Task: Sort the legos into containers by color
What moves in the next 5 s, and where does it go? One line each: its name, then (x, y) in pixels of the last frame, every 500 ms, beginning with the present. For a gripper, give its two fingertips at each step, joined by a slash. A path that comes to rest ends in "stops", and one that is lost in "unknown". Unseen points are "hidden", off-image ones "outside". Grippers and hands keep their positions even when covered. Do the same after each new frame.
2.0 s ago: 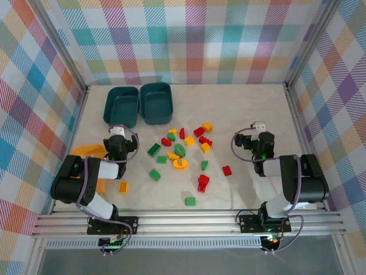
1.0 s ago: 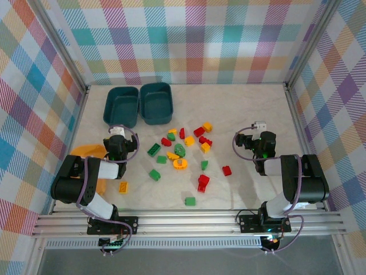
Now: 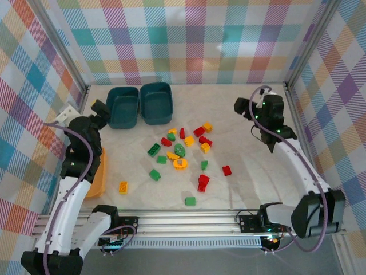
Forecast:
orange plastic bin: (87, 171) (87, 171) (93, 174) (101, 175) (110, 158) (124, 157) (130, 157) (132, 157) (151, 141) (174, 123) (198, 104)
long yellow lego brick: (124, 187) (124, 187) (124, 187) (142, 187) stops
robot's left gripper: (77, 118)/(96, 103) (92, 154)/(105, 144) (103, 158)/(107, 155) (102, 152)/(103, 152) (109, 123)/(110, 122) (133, 130)/(134, 129) (134, 130)/(135, 129) (126, 133)/(143, 120) (99, 108)/(113, 91) (100, 110)/(110, 103) (105, 109)/(110, 107)
robot's right gripper: (239, 101)/(253, 107) (222, 126)/(234, 132) (216, 128)/(228, 133) (210, 130)/(222, 134) (165, 149)/(177, 144) (142, 159)/(153, 151) (152, 153)/(152, 153) (156, 155)/(156, 155) (172, 140)/(173, 139) (219, 110)/(219, 110) (219, 110)/(219, 110)

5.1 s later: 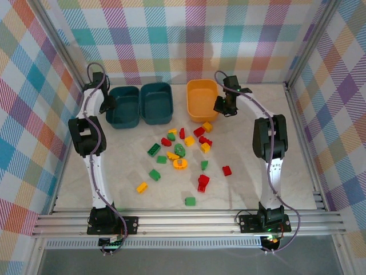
orange plastic bin: (202, 100) (206, 101) (210, 103) stops
dark teal plastic bin: (123, 107) (135, 105) (148, 103) stops
dark teal plastic bin: (157, 103) (168, 101) (179, 99) stops
square yellow lego brick: (205, 147) (205, 147) (205, 147) (205, 147) (205, 147) (205, 147) hidden hidden hidden (213, 108) (213, 108)
robot's left gripper: (107, 110)/(111, 109) (121, 106)/(122, 105) (133, 104)/(134, 104) (124, 103)/(137, 102) (130, 127)/(143, 114) (138, 145)/(151, 133) (139, 146)/(151, 134) (139, 149)/(151, 137) (139, 163)/(151, 151) (141, 158)/(154, 147) (147, 154)/(158, 143)
robot's right gripper: (218, 110)/(218, 110) (218, 112)/(219, 112) (224, 114)/(225, 114) (221, 106)/(230, 110) (200, 143)/(211, 141) (202, 149)/(210, 147) (199, 150)/(206, 147) (198, 144)/(203, 143) (207, 107)/(211, 107) (209, 105)/(218, 105) (203, 130)/(215, 127)

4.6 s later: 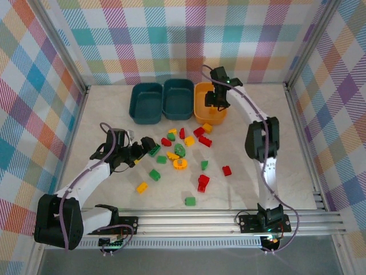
long red lego brick: (205, 141) hidden hidden hidden (180, 111) (182, 110) stops
long dark green lego brick: (154, 150) (154, 150) (154, 150) (154, 150) (154, 150) (154, 150) (154, 150) (153, 150) (153, 145) (149, 111) (149, 103)
robot's left gripper: (142, 157)/(155, 146) (150, 153)/(162, 142) (151, 152)/(164, 142) (148, 152)/(161, 141) (140, 161)/(155, 149) (138, 155)/(152, 148) (147, 150)/(161, 149) (149, 150)/(156, 150) (150, 147)/(156, 147) (144, 95)/(150, 93) (148, 105)/(158, 100)
robot's right gripper: (209, 103)/(219, 104) (203, 142)/(215, 139) (201, 144)/(208, 141) (200, 135)/(204, 134) (178, 106)/(182, 105) (178, 105)/(188, 103) (190, 119)/(202, 116) (194, 123)/(206, 120) (196, 123)/(209, 120) (205, 134)/(217, 132) (206, 134)/(219, 132)

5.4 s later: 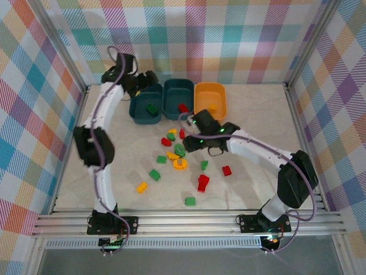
long yellow lego brick: (142, 187) hidden hidden hidden (133, 190) hidden hidden hidden hidden (200, 101) (200, 101)
robot's left gripper: (139, 91)/(154, 82) (114, 170)/(122, 151) (109, 174)/(113, 155) (106, 167)/(111, 148) (106, 167)/(112, 148) (107, 168)/(112, 149) (106, 161)/(111, 142) (134, 162)/(146, 150) (146, 160)/(163, 152) (148, 170)/(164, 166) (151, 173)/(160, 171)
robot's right gripper: (187, 144)/(199, 139) (150, 192)/(157, 179) (145, 192)/(149, 176) (141, 191)/(144, 175) (139, 193)/(140, 185) (140, 188)/(141, 184) (151, 149)/(153, 146) (206, 106)/(210, 105) (207, 107)/(217, 107) (210, 115)/(222, 116) (208, 134)/(219, 134)

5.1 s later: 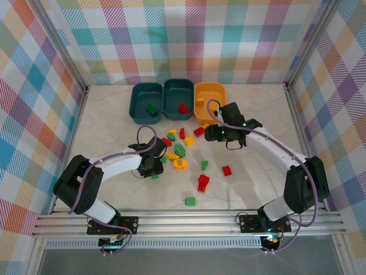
green lego brick: (154, 174) (147, 133) (146, 109) (142, 111) (140, 115) stops
square red lego brick: (227, 171) (227, 171) (227, 171) (227, 171) (227, 169) (226, 167) hidden (173, 112) stops
robot's left gripper: (151, 173)/(158, 171) (147, 136)/(154, 133) (141, 104)/(146, 102) (138, 109)/(152, 102) (143, 160)/(158, 149) (141, 159)/(156, 148) (128, 173)/(140, 159) (128, 180)/(139, 164) (133, 167)/(145, 152) (142, 178)/(156, 167) (138, 181)/(151, 170)
robot's right gripper: (208, 134)/(219, 134) (207, 136)/(218, 135) (210, 142)/(223, 142) (219, 155)/(233, 156) (221, 172)/(233, 172) (220, 156)/(225, 156) (183, 111)/(188, 111) (175, 106)/(185, 106) (183, 116)/(196, 114) (192, 166)/(203, 161) (188, 188)/(201, 184)

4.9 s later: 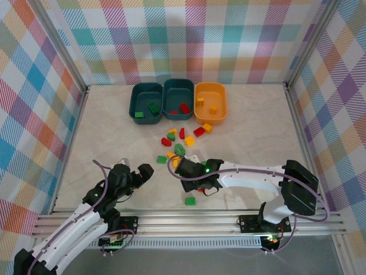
square green lego brick: (190, 201) (190, 201) hidden hidden hidden hidden hidden (148, 114) stops
robot's left gripper: (138, 181)/(151, 170) (138, 183)/(151, 172) (137, 185)/(150, 174) (135, 181)/(149, 169) (141, 178)/(156, 167) (148, 172)/(164, 162) (149, 162)/(164, 153) (139, 148)/(154, 137) (151, 153)/(167, 144) (157, 145)/(167, 139) (159, 145)/(164, 142)
robot's right gripper: (187, 183)/(199, 178) (184, 198)/(197, 196) (186, 202)/(193, 201) (172, 153)/(179, 152) (152, 112)/(158, 110) (154, 111)/(159, 109) (149, 113)/(159, 108) (159, 95)/(171, 90) (198, 154)/(211, 151) (207, 153)/(221, 151) (207, 155)/(221, 152)

